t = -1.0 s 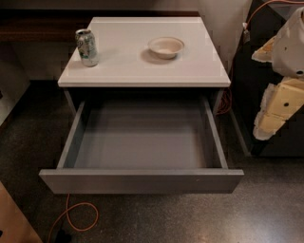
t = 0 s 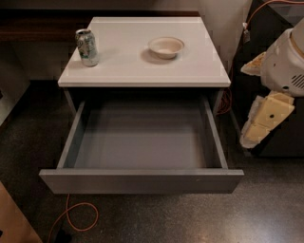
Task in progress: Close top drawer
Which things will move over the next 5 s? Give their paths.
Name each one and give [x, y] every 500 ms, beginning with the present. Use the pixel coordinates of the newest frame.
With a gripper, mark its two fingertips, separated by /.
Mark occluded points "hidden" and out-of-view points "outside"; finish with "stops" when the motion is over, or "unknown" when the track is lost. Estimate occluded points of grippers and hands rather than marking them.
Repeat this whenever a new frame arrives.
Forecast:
gray top drawer: [143, 141] [143, 141] [143, 141] [143, 141] [143, 141] [143, 141] [143, 141] [143, 141] [143, 141] [143, 136] [143, 129]
robot gripper with yellow fingers: [241, 70]/[245, 145] [223, 86]/[228, 157] [203, 102]/[211, 171] [191, 116]/[202, 185] [187, 123]/[203, 194] [178, 142]/[197, 208] [171, 169]/[183, 206] [169, 189]/[173, 200] [167, 193]/[169, 198] [166, 181]/[168, 186] [165, 168]/[166, 171]

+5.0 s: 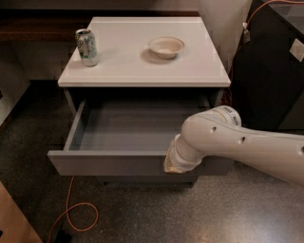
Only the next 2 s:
gray top drawer: [143, 129] [144, 122] [144, 115] [144, 108] [144, 103]
robot gripper with yellow fingers: [165, 168]/[166, 171] [163, 155]/[164, 158] [161, 144]/[162, 147] [160, 134]/[161, 137] [160, 126]/[161, 129]

